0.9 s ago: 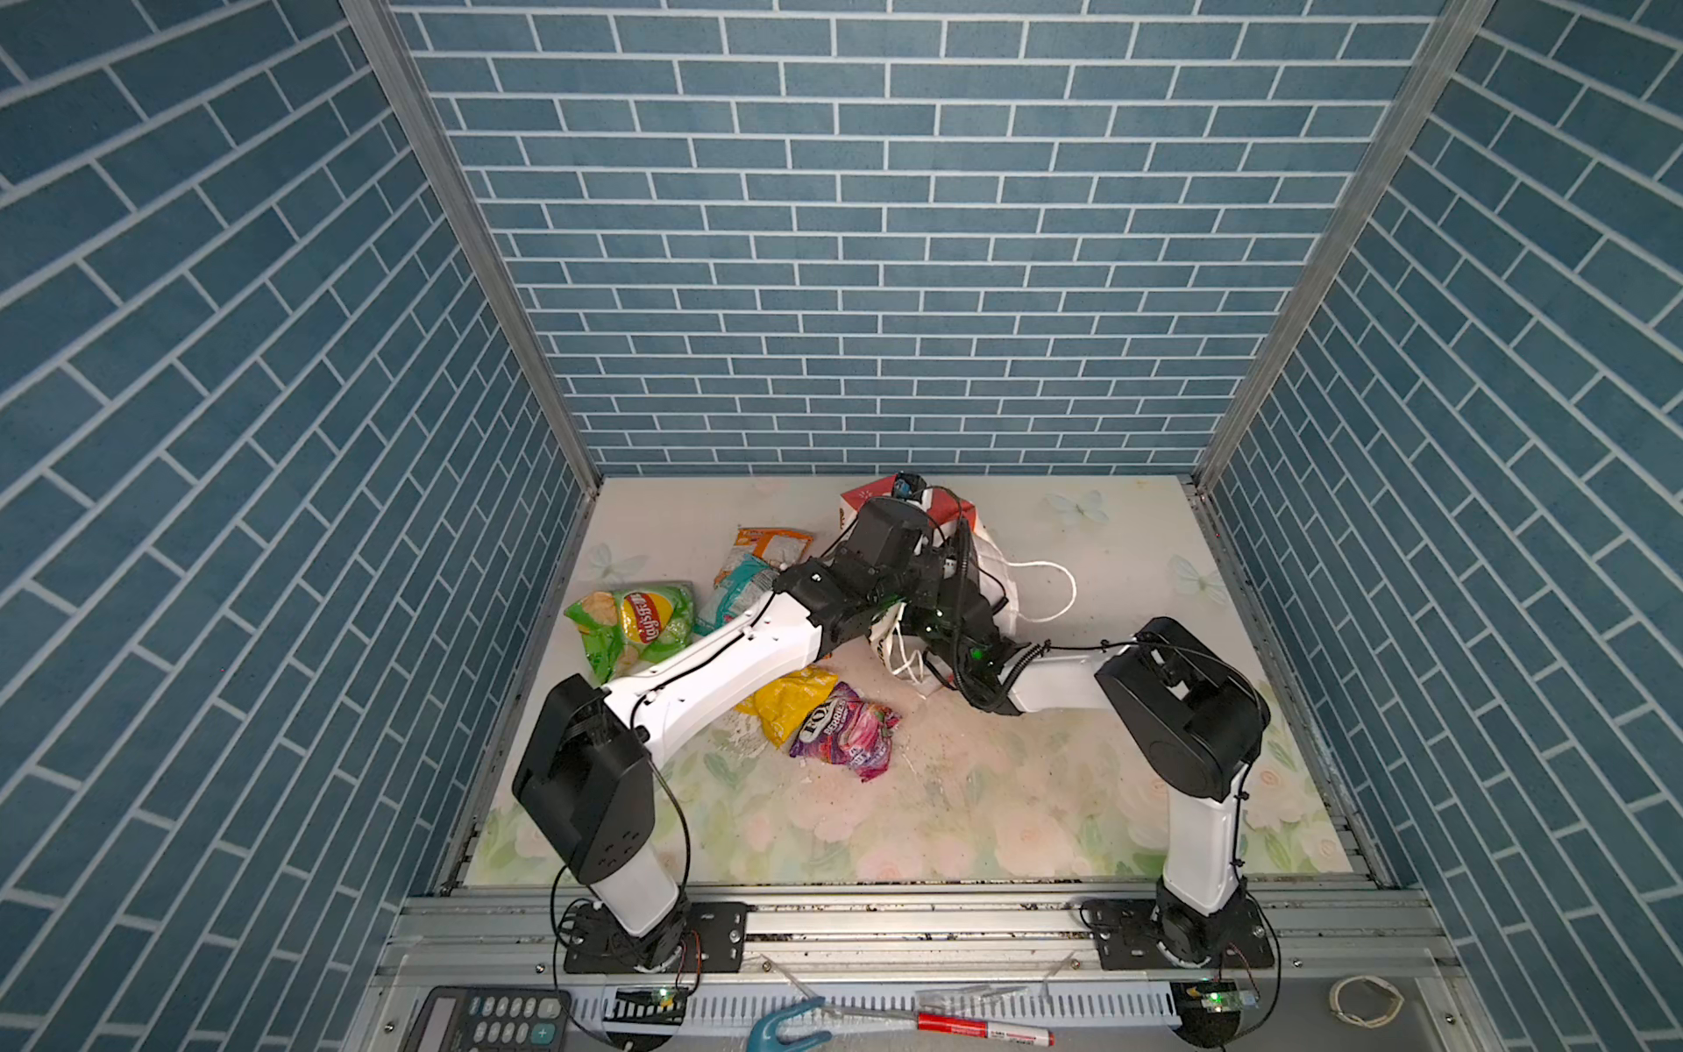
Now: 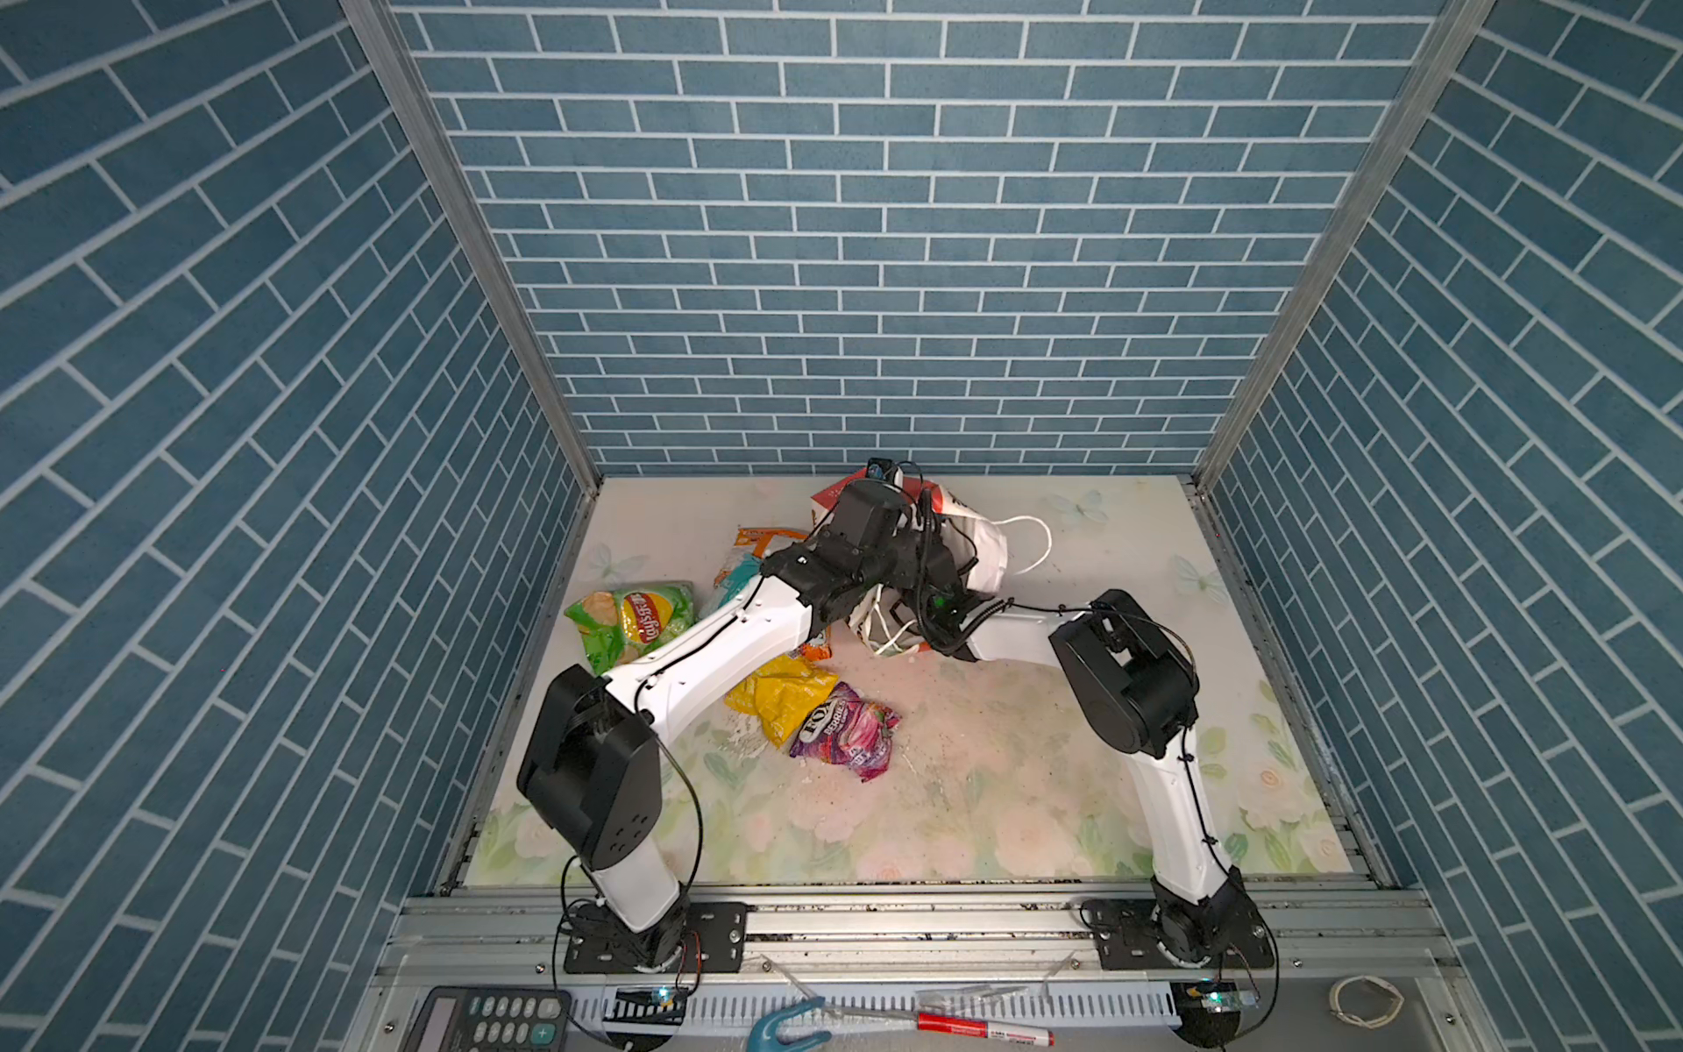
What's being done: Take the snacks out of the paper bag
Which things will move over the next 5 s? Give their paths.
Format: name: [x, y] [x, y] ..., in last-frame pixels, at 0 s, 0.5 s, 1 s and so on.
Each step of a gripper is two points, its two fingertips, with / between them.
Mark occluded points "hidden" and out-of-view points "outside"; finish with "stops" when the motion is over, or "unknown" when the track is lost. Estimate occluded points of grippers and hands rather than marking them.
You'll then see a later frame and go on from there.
red and white paper bag: [913, 558] [913, 556] [930, 561] [946, 560] [944, 547] [955, 538] [970, 545] [944, 573] [921, 591] [919, 585] [910, 576]
yellow and orange Fox's candy packet: hidden hidden hidden hidden [939, 558] [956, 536] [972, 523] [983, 498] [986, 481] [991, 470] [1034, 451]
robot's left gripper: [906, 543]/[908, 544] [900, 539]/[902, 539] [927, 545]/[929, 546] [942, 540]/[944, 540] [931, 519]/[933, 519] [926, 499]/[928, 499] [928, 492]/[930, 492] [902, 491]/[967, 497] [892, 465]/[958, 466] [883, 429]/[949, 427] [839, 430]/[910, 427]
robot's right gripper: [854, 535]/[896, 549] [874, 544]/[875, 544] [898, 558]/[898, 558] [920, 562]/[921, 562] [938, 554]/[939, 554] [964, 536]/[965, 536] [980, 527]/[981, 527] [981, 500]/[983, 500] [995, 469]/[996, 469] [1009, 470]/[1010, 470] [1042, 419]/[1043, 420]

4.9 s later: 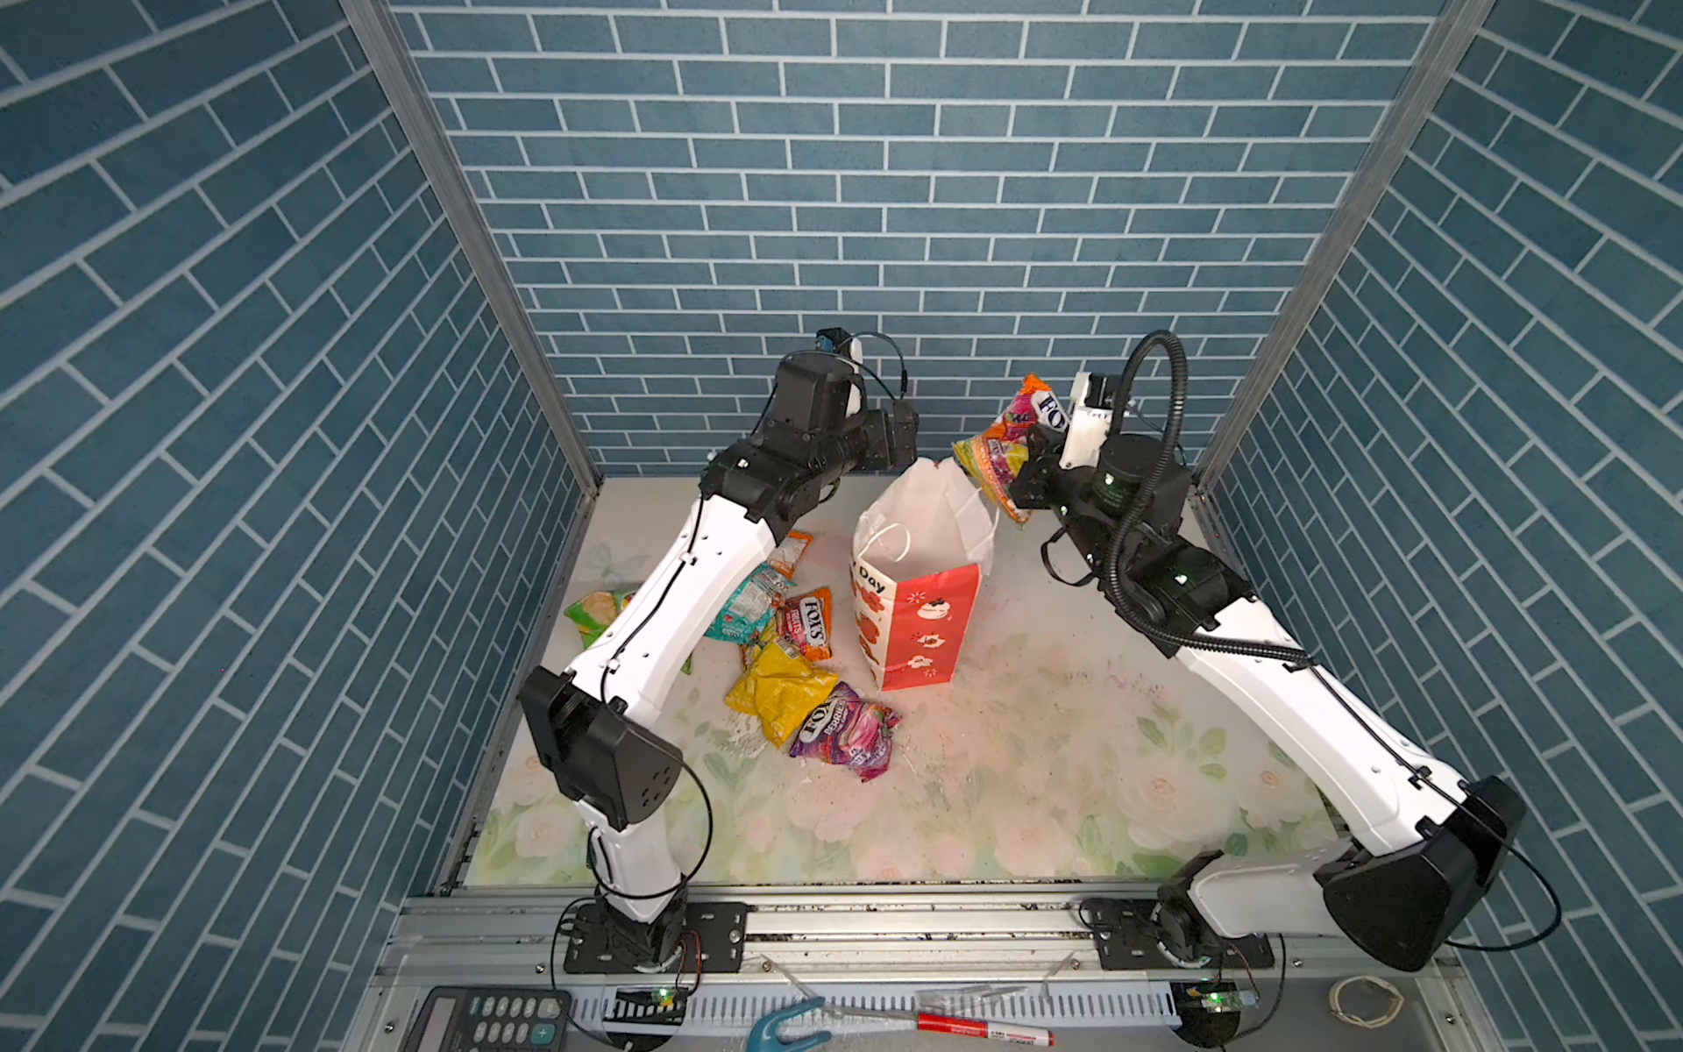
red and white paper bag: [920, 576] [878, 576] [895, 576] stops
yellow and orange Fox's candy packet: [1012, 447] [1103, 484] [1077, 602] [1066, 617] stops
robot's left gripper: [844, 422]/[915, 419] [779, 484]/[853, 483] [699, 535]/[775, 524] [642, 587]/[714, 566] [613, 609]/[685, 588] [617, 624]/[686, 605] [619, 636]/[688, 621] [622, 624]/[690, 611] [628, 616]/[695, 605] [629, 618]/[695, 608] [647, 620]/[714, 616]
robot's right gripper: [1031, 429]/[1033, 429] [1125, 464]/[1126, 465] [1087, 576]/[1089, 577] [1062, 556]/[1108, 574] [1127, 528]/[1195, 549] [1171, 604]/[1241, 634] [1189, 625]/[1255, 659] [1187, 625]/[1252, 659] [1138, 617]/[1203, 635] stops

